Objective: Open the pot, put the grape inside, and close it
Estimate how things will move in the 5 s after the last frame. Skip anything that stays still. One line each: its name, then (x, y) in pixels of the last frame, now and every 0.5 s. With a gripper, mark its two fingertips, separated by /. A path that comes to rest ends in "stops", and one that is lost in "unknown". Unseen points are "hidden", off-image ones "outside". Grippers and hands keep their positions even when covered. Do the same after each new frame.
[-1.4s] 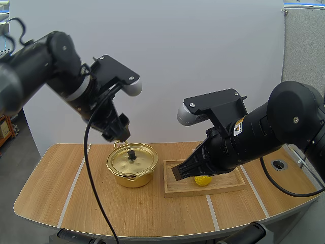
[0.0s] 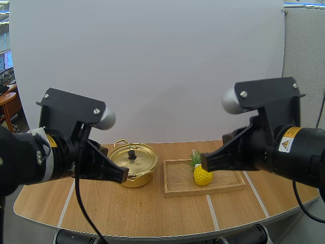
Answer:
robot's left gripper: (108, 149)/(108, 149) (103, 131)/(103, 131) (85, 126)/(85, 126) (81, 130)/(81, 130) (92, 147)/(92, 147) (99, 170)/(99, 170) (99, 175)/(99, 175) (95, 176)/(95, 176) stops
robot's right gripper: (229, 140)/(229, 140) (227, 117)/(227, 117) (230, 120)/(230, 120) (229, 125)/(229, 125) (218, 164)/(218, 164) (221, 181)/(221, 181) (222, 182)/(222, 182) (216, 183)/(216, 183) stops

